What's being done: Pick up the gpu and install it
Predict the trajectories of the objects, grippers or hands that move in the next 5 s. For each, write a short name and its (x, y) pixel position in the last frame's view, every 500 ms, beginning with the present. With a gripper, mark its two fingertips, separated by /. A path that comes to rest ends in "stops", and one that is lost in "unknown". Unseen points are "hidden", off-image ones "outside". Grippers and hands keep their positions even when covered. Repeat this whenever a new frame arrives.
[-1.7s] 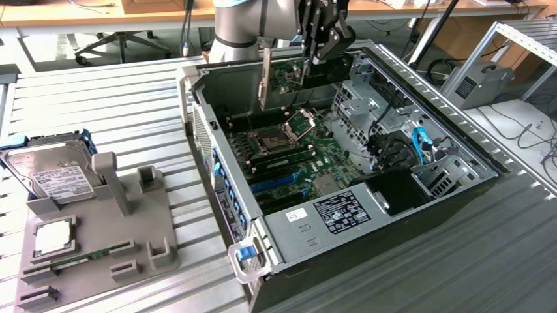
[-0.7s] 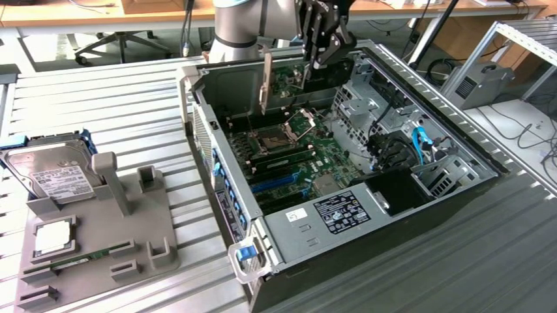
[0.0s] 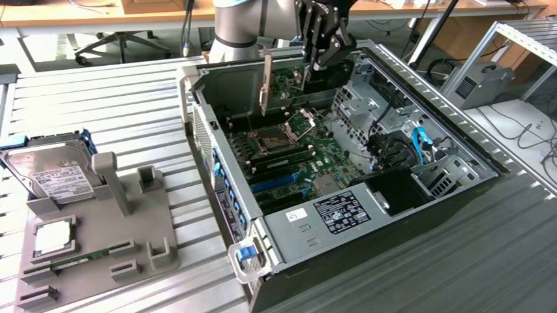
graphics card with metal bracket: (305, 81) (305, 82) (304, 83) (301, 84) (301, 90) (301, 98) (301, 107) (301, 110) (300, 112) (300, 115) (300, 118)
gripper: (307, 73)/(312, 79) (307, 74)/(312, 80) (307, 74)/(312, 81) (303, 76)/(308, 82) (303, 79)/(307, 86) (303, 92)/(307, 100) (303, 97)/(307, 104) (303, 100)/(307, 107) (302, 104)/(306, 111) (302, 107)/(306, 114) (302, 109)/(306, 116)

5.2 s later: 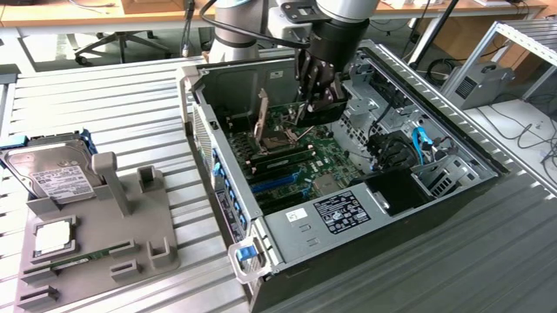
gripper: (302, 110)/(306, 117) (303, 111)/(307, 118) (303, 112)/(307, 119) (303, 113)/(307, 120) (303, 114)/(307, 121) (302, 115)/(306, 122) (302, 116)/(306, 123) (302, 117)/(306, 124) stops

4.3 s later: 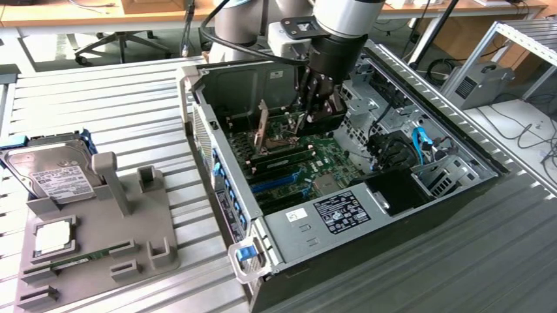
gripper: (302, 119)/(306, 127) (302, 121)/(306, 128) (302, 122)/(306, 129) (303, 123)/(307, 131) (303, 124)/(307, 132) (303, 126)/(307, 133) (303, 127)/(307, 134) (303, 128)/(307, 135) stops

